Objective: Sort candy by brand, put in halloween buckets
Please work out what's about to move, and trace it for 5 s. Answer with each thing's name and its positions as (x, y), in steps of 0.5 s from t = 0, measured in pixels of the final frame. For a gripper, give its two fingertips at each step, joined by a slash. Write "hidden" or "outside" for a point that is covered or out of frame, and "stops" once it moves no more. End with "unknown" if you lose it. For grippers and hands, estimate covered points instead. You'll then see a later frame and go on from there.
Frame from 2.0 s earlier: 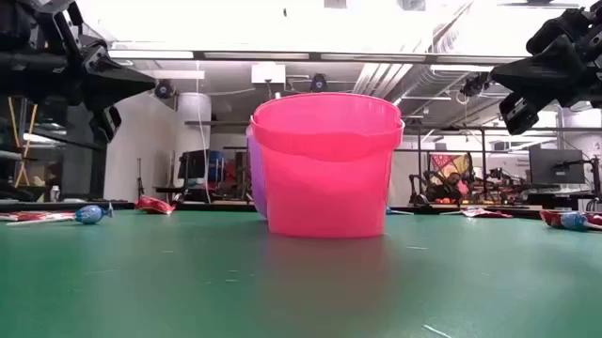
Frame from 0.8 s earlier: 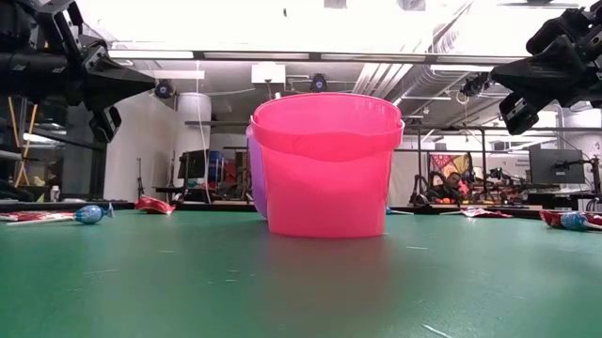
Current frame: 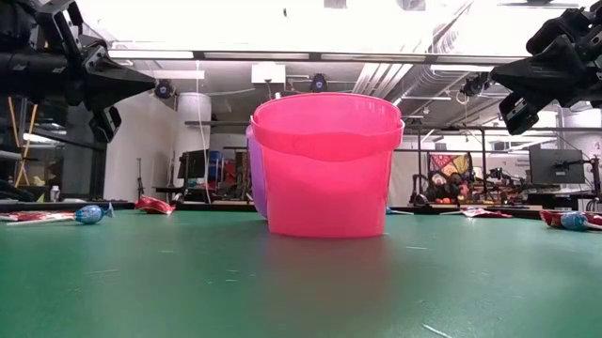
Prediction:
blue lollipop: (75, 216) (75, 216) (75, 216) (75, 216) (76, 215) (78, 213) (235, 55) hidden hidden hidden hidden
robot's left gripper: (156, 85)/(156, 85) (156, 81)/(156, 81) (175, 79)/(175, 73) (98, 176)/(110, 171) (89, 211)/(95, 215) (93, 213)/(94, 214) (252, 44)/(253, 39) (337, 69)/(345, 50) (272, 16)/outside (213, 23)/outside (207, 12)/outside
robot's right gripper: (495, 74)/(495, 74) (495, 74)/(495, 74) (495, 74)/(495, 74) (495, 74)/(495, 74) (495, 74)/(495, 74) (495, 74)/(495, 74) (495, 74)/(495, 74) (495, 74)/(495, 74) (487, 75)/(487, 75) outside outside

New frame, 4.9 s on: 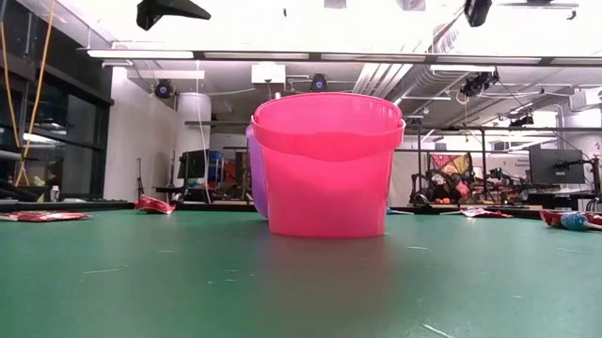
robot's left gripper: (211, 16)/outside (202, 9)/outside (202, 10)/outside (202, 11)/outside outside outside outside outside outside (13, 135)/outside outside
robot's right gripper: outside outside outside outside outside (340, 28)/(338, 39) (305, 63)/(307, 79) (377, 79)/(371, 86) (437, 99)/(435, 111) (406, 88)/(409, 113) (401, 81)/(407, 107)

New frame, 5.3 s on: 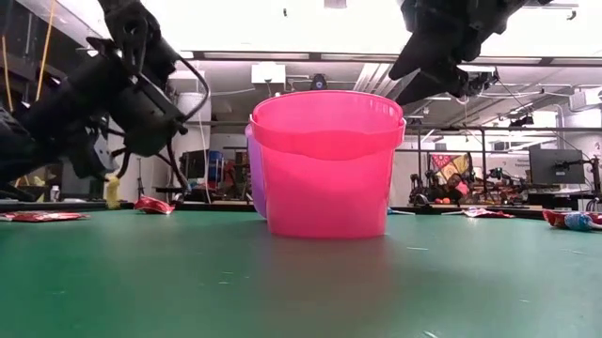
red lollipop: (3, 218) (3, 218) (3, 216) (19, 188) (83, 88) (277, 48) hidden hidden hidden hidden hidden
blue lollipop: (581, 222) (581, 222) (581, 222) (581, 222) (581, 222) (581, 222) (581, 222) (581, 222) (581, 222) (543, 184) (505, 146)
robot's left gripper: outside outside outside outside (84, 94)/(83, 90) (312, 26)/(312, 19) (328, 80)/(335, 56) (244, 76)/(253, 57) (234, 99)/(242, 82) (238, 95)/(245, 79) (241, 86)/(247, 69)
robot's right gripper: (389, 80)/(396, 104) (388, 82)/(394, 105) (390, 82)/(396, 105) (393, 85)/(399, 108) (390, 76)/(396, 101) outside/(381, 31) (396, 5)/(397, 36) (485, 94)/(490, 112) (571, 202)/outside (552, 226)/(593, 222) (572, 212)/(576, 212)

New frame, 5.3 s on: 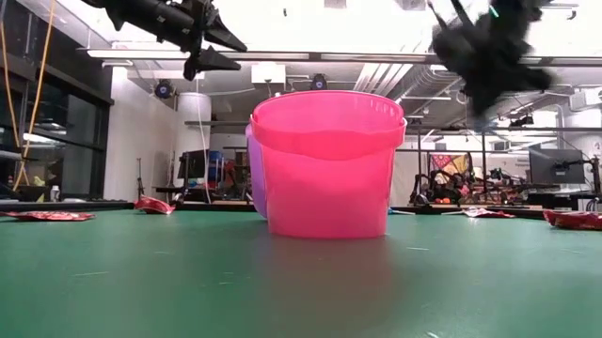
blue lollipop: hidden hidden hidden hidden hidden hidden hidden hidden (209, 145) (266, 89) (311, 45)
robot's left gripper: (241, 67)/(247, 51) (243, 61)/(249, 44) (244, 58)/(249, 40) (228, 86)/(237, 73) (167, 170)/(184, 173) (138, 200)/(158, 203) (146, 202)/(150, 203) (158, 196)/(158, 196) (234, 121)/(234, 121) (287, 3)/(287, 3) (321, 43)/(321, 31)
robot's right gripper: (469, 128)/(469, 128) (326, 42)/(326, 43) (316, 46)/(324, 74) (442, 84)/(449, 104) (416, 101)/(430, 125) (418, 102)/(429, 125) (416, 105)/(427, 126) (418, 103)/(430, 124) (416, 86)/(429, 104) (421, 75)/(432, 92) (424, 74)/(431, 92)

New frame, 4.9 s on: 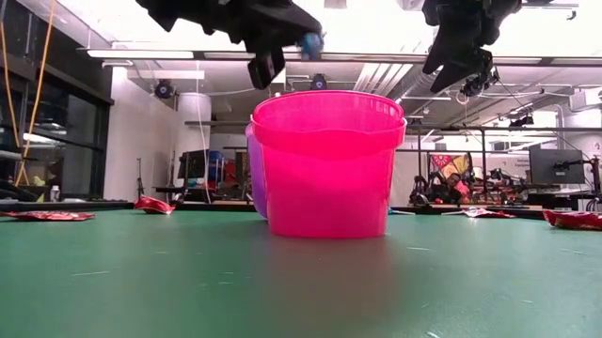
robot's left gripper: (321, 36)/(321, 31) (297, 32)/(297, 1) (222, 2)/outside outside outside outside outside (88, 51)/(74, 12) outside outside outside
robot's right gripper: (424, 74)/(431, 92) (458, 55)/(453, 88) outside outside outside outside (317, 61)/(324, 74) (437, 61)/(435, 67) stops

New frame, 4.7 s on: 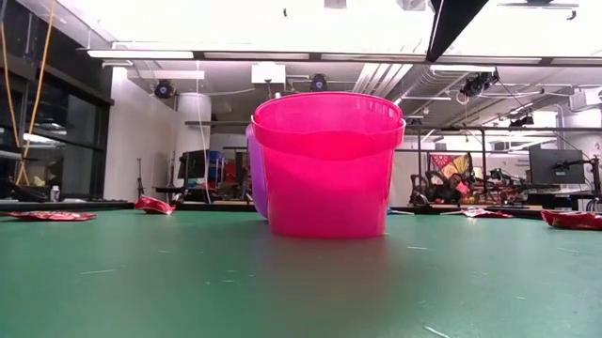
blue lollipop: (393, 211) (393, 211) (393, 211) (393, 211) (393, 211) (393, 211) (393, 211) (394, 211) (394, 211) (396, 210) (407, 169)
robot's left gripper: outside outside outside outside (356, 22)/(361, 6) (276, 26)/(287, 5) (250, 81)/(262, 66) (243, 100)/(254, 86) (241, 99)/(250, 84) (241, 102)/(250, 86) (238, 93)/(246, 77)
robot's right gripper: (434, 58)/(431, 65) (434, 58)/(431, 64) (439, 51)/(433, 58) (445, 10)/(448, 21) (443, 16)/(449, 25) (429, 74)/(436, 85) (383, 142)/(401, 149) (372, 195)/(386, 199) (386, 213)/(398, 214) (395, 215)/(400, 216) (404, 174)/(407, 174)

